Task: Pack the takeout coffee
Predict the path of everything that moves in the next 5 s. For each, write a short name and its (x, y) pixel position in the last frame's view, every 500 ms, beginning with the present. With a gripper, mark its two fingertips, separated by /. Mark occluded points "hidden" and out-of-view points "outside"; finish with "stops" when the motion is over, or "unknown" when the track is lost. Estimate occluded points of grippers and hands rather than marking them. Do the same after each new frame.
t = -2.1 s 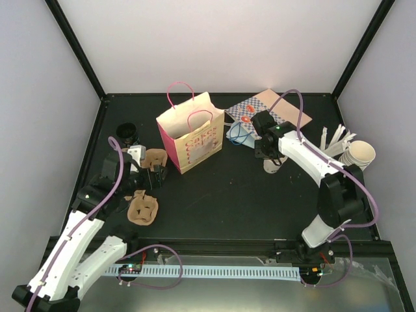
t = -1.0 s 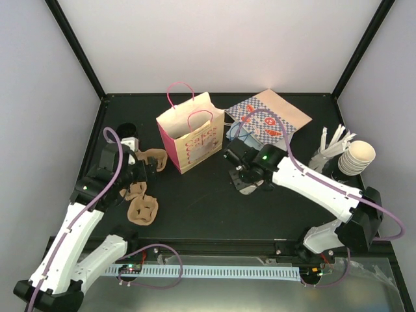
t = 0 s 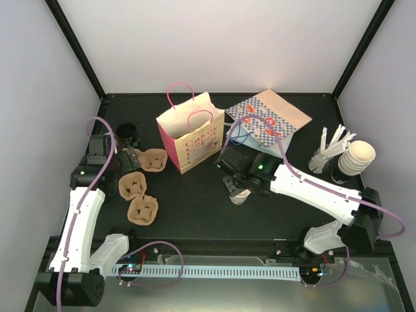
robot's left gripper: (107, 165)/(133, 156) (87, 185)/(107, 166) (83, 193)/(99, 174) (85, 200)/(98, 182) (83, 198)/(97, 179) (85, 197)/(99, 179) stops
robot's right gripper: (231, 183)/(236, 180) (236, 176)/(241, 173) (240, 177)/(245, 174) stops

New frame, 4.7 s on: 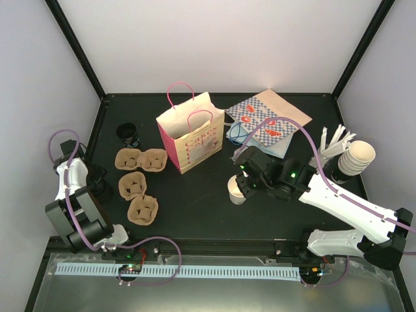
black cup lid: (98, 190) (98, 186) (97, 181) (99, 178) (102, 175) (147, 178) (178, 183) (184, 185) (186, 185) (190, 192) (190, 200)
black cup lid: (98, 189) (97, 184) (96, 179) (98, 176) (101, 173) (145, 177) (175, 183) (181, 185) (182, 185) (173, 182) (145, 181)
robot's left gripper: (88, 195)/(100, 179) (85, 190)/(98, 175) (87, 189)/(100, 173) (85, 190)/(99, 175) (96, 186)/(108, 170) (146, 187)/(158, 173) (170, 190)/(179, 177) (174, 190)/(182, 177) (175, 191)/(182, 177) (169, 190)/(179, 176) (119, 184)/(138, 172)
robot's right gripper: (239, 180)/(245, 177) (239, 180)/(245, 176) (240, 180)/(246, 177) (241, 180)/(247, 177) (238, 179)/(244, 176) (219, 181)/(225, 178) (197, 182)/(203, 179) (191, 183)/(197, 180) (190, 184)/(196, 180) (202, 186)/(208, 183) (217, 181)/(223, 178)

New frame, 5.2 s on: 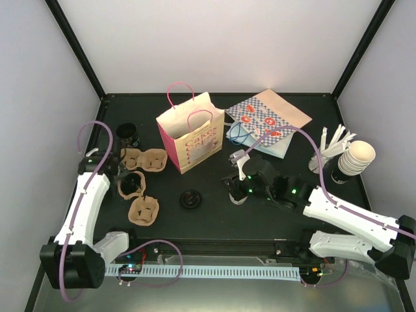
robot's left gripper: (98, 186)/(116, 173) (110, 182)/(131, 169) (117, 184)/(140, 173) (132, 175)/(154, 167) (156, 189)/(177, 185) (173, 196)/(196, 200) (181, 193)/(203, 200) (183, 192)/(203, 200) (182, 194)/(202, 203) (181, 195)/(201, 204) (180, 196)/(198, 204)
robot's right gripper: (222, 181)/(229, 178) (227, 183)/(234, 180) (226, 182)/(233, 178) (212, 186)/(221, 179) (206, 182)/(218, 174) (219, 174)/(244, 162) stops

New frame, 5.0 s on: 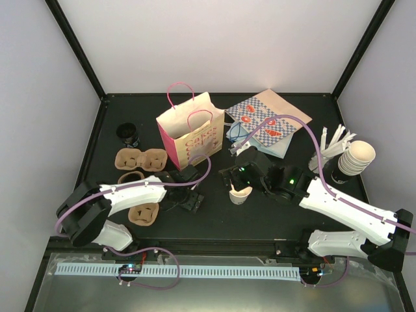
black cup lid: (187, 198) (185, 196) (185, 196) (205, 181) (221, 181) (227, 181) (232, 181) (238, 184) (239, 185) stops
robot's left gripper: (179, 196)/(198, 205) (181, 195)/(198, 204) (181, 195)/(197, 203) (195, 177)/(212, 186) (212, 176)/(226, 186) (217, 175)/(231, 187) (222, 175)/(236, 187) (228, 175)/(241, 189) (228, 177)/(241, 192) (229, 179)/(242, 194) (231, 175)/(244, 191)
robot's right gripper: (220, 173)/(245, 162) (220, 173)/(245, 162) (221, 173)/(246, 163) (247, 160)/(273, 157) (249, 172)/(273, 169) (250, 176)/(275, 173) (251, 179)/(275, 177) (252, 180)/(276, 179) (251, 181)/(275, 181) (249, 183)/(272, 183) (250, 183)/(272, 184)

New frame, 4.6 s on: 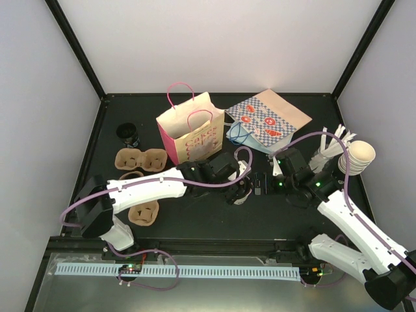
robot's right gripper: (249, 183)/(271, 183) (250, 182)/(272, 184) (251, 183)/(273, 184) (251, 182)/(273, 184) (253, 185)/(273, 187) (255, 185)/(272, 189) (256, 184)/(269, 187) (253, 186)/(263, 188) (252, 186)/(260, 188) (251, 185)/(257, 187) (246, 186)/(252, 188)

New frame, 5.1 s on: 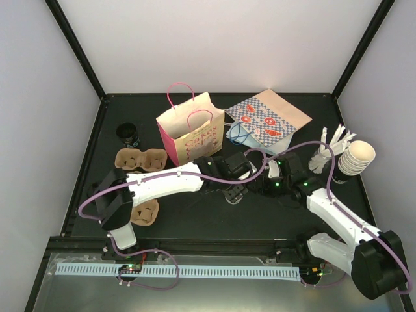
robot's right gripper: (246, 187)/(252, 188) (249, 187)/(257, 188) (251, 186)/(260, 187) (252, 183)/(262, 183) (255, 179)/(265, 179) (251, 186)/(261, 187) (250, 189)/(258, 190) (249, 189)/(256, 190) (251, 188)/(258, 189) (254, 184)/(261, 185) (251, 183)/(257, 185)

